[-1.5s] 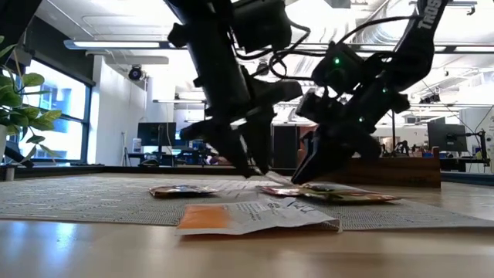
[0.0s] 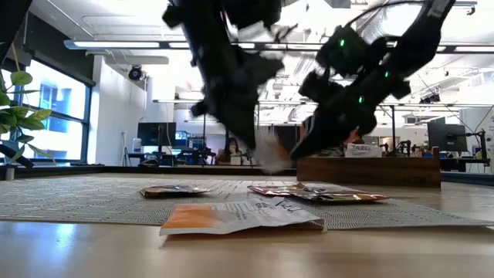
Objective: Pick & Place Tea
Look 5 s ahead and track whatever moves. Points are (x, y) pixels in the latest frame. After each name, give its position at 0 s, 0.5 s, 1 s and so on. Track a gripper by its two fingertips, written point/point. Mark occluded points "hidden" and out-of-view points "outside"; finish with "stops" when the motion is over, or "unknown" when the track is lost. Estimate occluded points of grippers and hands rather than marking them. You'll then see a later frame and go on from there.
white and orange tea packet: (273, 154) (277, 141) (282, 128) (285, 120) (286, 130) (297, 108) (314, 67) (315, 62) (310, 53) (309, 54) (305, 64)
robot's left gripper: (252, 150)/(253, 150) (257, 118)/(257, 118) (264, 117)/(264, 117) (261, 120)/(261, 120) (257, 127)/(257, 127) (247, 121)/(252, 122) (274, 74)/(279, 70) (295, 63)/(299, 57) (293, 65)/(297, 59) (291, 66)/(296, 61) (293, 65)/(293, 64)
robot's right gripper: (291, 159)/(290, 159) (291, 76)/(286, 84) (280, 113)/(277, 119) (281, 118)/(280, 118) (285, 136)/(285, 136) (291, 111)/(291, 111) (322, 57)/(321, 58) (309, 69)/(308, 69) (307, 54)/(306, 55) (307, 53)/(307, 54) (306, 60)/(306, 61)

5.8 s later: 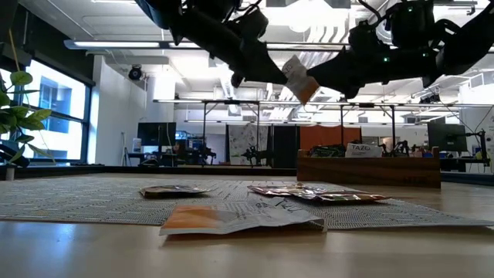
white and orange tea packet: (299, 80) (307, 73) (310, 71) (307, 75) (304, 79) (300, 90) (313, 112) (348, 125) (354, 138) (360, 151) (360, 151)
robot's left gripper: (286, 82)/(286, 82) (282, 88)/(282, 88) (287, 78)/(287, 78) (289, 74)/(289, 74) (286, 80)/(286, 80) (282, 86)/(282, 86) (277, 91)/(281, 88) (272, 96)/(277, 93) stops
robot's right gripper: (306, 73)/(307, 79) (308, 62)/(306, 69) (304, 45)/(300, 56) (295, 60)/(293, 69) (292, 62)/(292, 64) (293, 72)/(293, 72) (302, 102)/(302, 102) (341, 109)/(341, 109) (357, 123)/(357, 123) (351, 116)/(354, 119) (340, 110)/(340, 110)

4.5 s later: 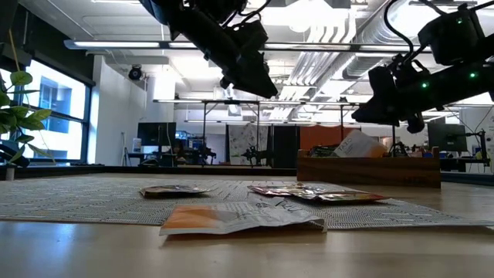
white and orange tea packet: (360, 151) (360, 151) (360, 151) (359, 151) (359, 151) (361, 152) (363, 151) (364, 151) (366, 151) (365, 142) (359, 147)
robot's right gripper: (351, 116)/(354, 119) (340, 110)/(340, 110) (378, 139)/(378, 139) (357, 156)/(357, 156) (338, 115)/(338, 114) (343, 140)/(344, 140) (347, 137)/(348, 135) (354, 140)/(355, 139) (360, 141)/(360, 141) (356, 126)/(356, 126) (351, 135)/(351, 135)

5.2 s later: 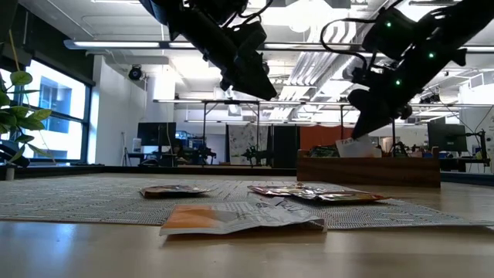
white and orange tea packet: (241, 216) (241, 216) (241, 216) (241, 216) (241, 216) (241, 216) (247, 216) (257, 215) (260, 213) (258, 212) (316, 175)
robot's left gripper: (270, 98)/(275, 95) (270, 99)/(274, 96) (274, 96)/(278, 90) (281, 76)/(281, 64) (262, 94)/(251, 71) (278, 140)/(278, 129) (269, 206)/(266, 201) (295, 190)/(294, 187) (300, 195)/(298, 191) (294, 205)/(293, 204) (310, 134)/(310, 134)
robot's right gripper: (352, 137)/(352, 137) (352, 125)/(354, 126) (343, 85)/(342, 88) (321, 78)/(316, 85) (342, 49)/(334, 60) (343, 55)/(335, 65) (345, 60)/(337, 69) (345, 60)/(337, 70) (345, 60)/(337, 70) (348, 68)/(340, 78) (341, 74)/(334, 83)

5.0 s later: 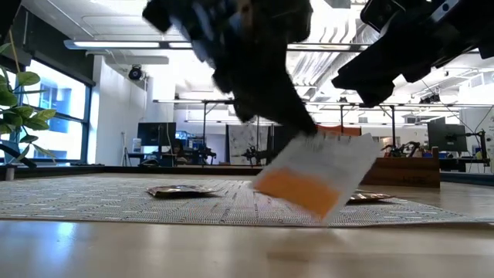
white and orange tea packet: (316, 175) (318, 127) (316, 127) (314, 127) (312, 127) (308, 128) (306, 129) (314, 123) (349, 133) (356, 148) (356, 149)
robot's left gripper: (310, 134)/(310, 134) (308, 95)/(308, 95) (305, 96)/(305, 96) (295, 101)/(295, 101) (302, 92)/(302, 92) (302, 92)/(302, 92) (298, 93)/(303, 92) stops
robot's right gripper: (341, 74)/(334, 83) (331, 107)/(328, 112) (320, 110)/(319, 115) (319, 92)/(316, 99) (322, 103)/(320, 109) (326, 118)/(326, 118) (328, 122)/(328, 122) (317, 111)/(317, 111) (364, 125)/(364, 125) (372, 144)/(372, 144) (371, 141)/(371, 141)

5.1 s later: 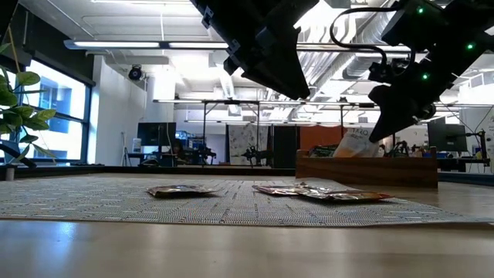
white and orange tea packet: (359, 156) (362, 157) (367, 158) stops
white and orange tea packet: (356, 149) (364, 147) (367, 151) (367, 154) (369, 159) stops
robot's right gripper: (372, 141)/(372, 141) (374, 131)/(374, 131) (381, 142)/(382, 142) (368, 135)/(371, 134) (377, 105)/(376, 108) (422, 60)/(406, 67) outside outside outside outside (412, 142)/(411, 142)

